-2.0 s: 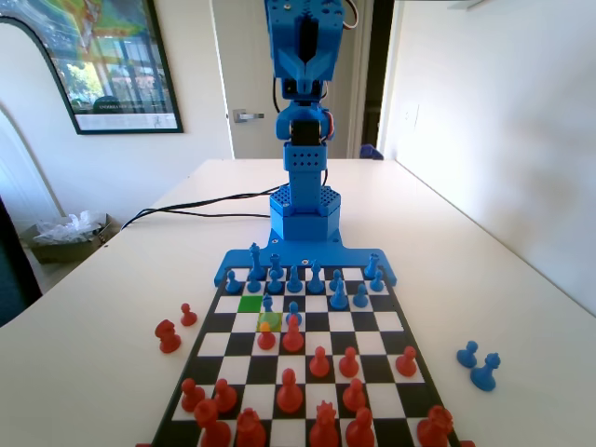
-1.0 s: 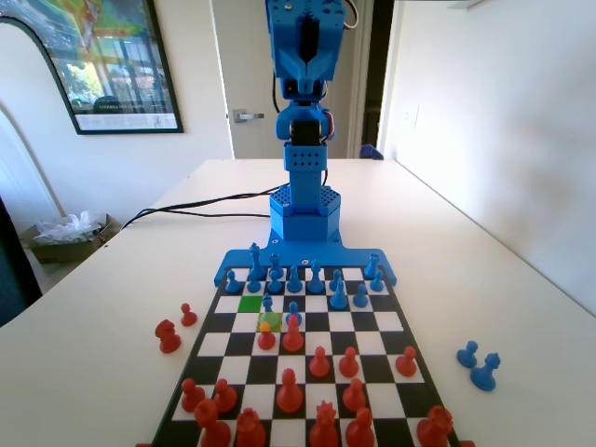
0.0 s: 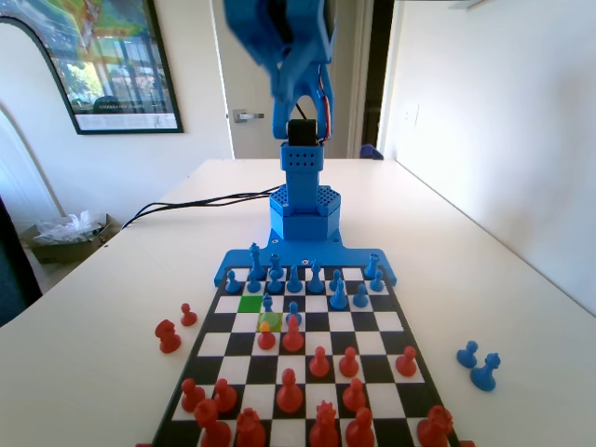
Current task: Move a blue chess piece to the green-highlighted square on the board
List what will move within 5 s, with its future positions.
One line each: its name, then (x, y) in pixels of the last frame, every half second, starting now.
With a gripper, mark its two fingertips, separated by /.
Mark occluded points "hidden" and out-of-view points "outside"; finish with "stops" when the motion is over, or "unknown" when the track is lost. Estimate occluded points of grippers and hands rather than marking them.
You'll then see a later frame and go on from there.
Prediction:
gripper: (289, 140)/(289, 139) (266, 226)/(266, 227) (264, 274)/(262, 276) (258, 294)/(254, 298) (275, 295)/(272, 300) (271, 312)/(266, 320) (272, 320)/(268, 329) (274, 319)/(270, 327) (272, 320)/(269, 328) (273, 324)/(270, 333) (271, 328)/(268, 334)

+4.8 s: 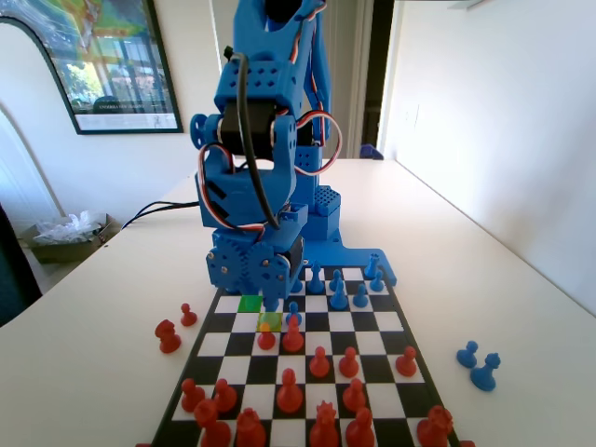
blue chess piece: (269, 315) (273, 307) (277, 299) (278, 291) (266, 288) (256, 293) (251, 297) stops
gripper: (271, 328)/(267, 336) (270, 331)/(268, 335) (280, 320)/(279, 323) (283, 295)/(282, 298) (268, 292)/(266, 295) (261, 301)/(259, 304) (255, 303)/(253, 305) (253, 304)/(252, 307) (252, 307)/(245, 318) (266, 293)/(260, 304) (267, 250)/(267, 250)

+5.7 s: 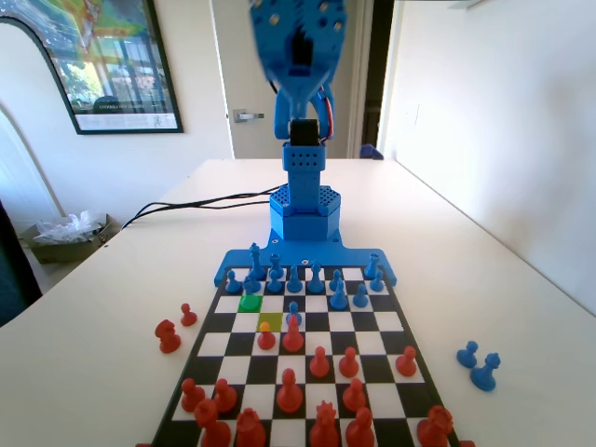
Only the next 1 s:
gripper: (306, 131)/(306, 131) (310, 134)/(310, 134) (308, 119)/(308, 119)

